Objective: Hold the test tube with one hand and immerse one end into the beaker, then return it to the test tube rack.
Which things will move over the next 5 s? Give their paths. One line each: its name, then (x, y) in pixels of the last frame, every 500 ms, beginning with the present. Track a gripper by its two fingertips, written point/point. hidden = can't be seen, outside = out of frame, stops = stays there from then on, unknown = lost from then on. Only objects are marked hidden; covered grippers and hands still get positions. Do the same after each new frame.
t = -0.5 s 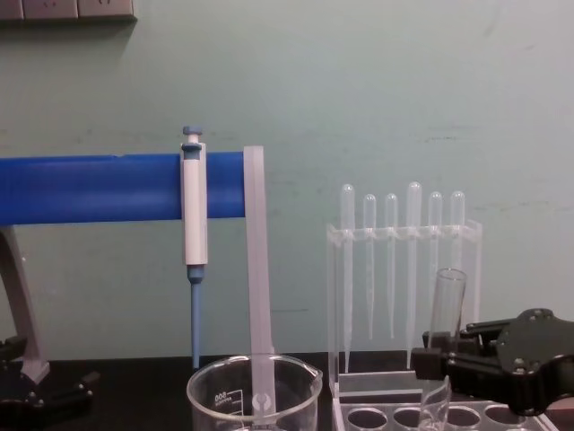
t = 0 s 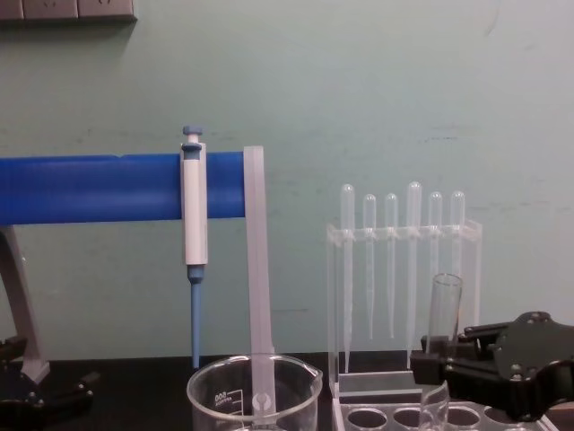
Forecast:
glass test tube: (439, 358) (437, 361) (435, 364) (434, 374) (431, 377) stops
robot's right gripper: (420, 368)/(428, 353) (416, 371)/(424, 357) (416, 375)/(424, 361) (407, 385)/(426, 350) (399, 397)/(432, 338) (371, 351)/(407, 285) (395, 278)/(445, 210) (516, 212)/outside (569, 311)/outside (511, 332)/outside (448, 343)/(507, 319)

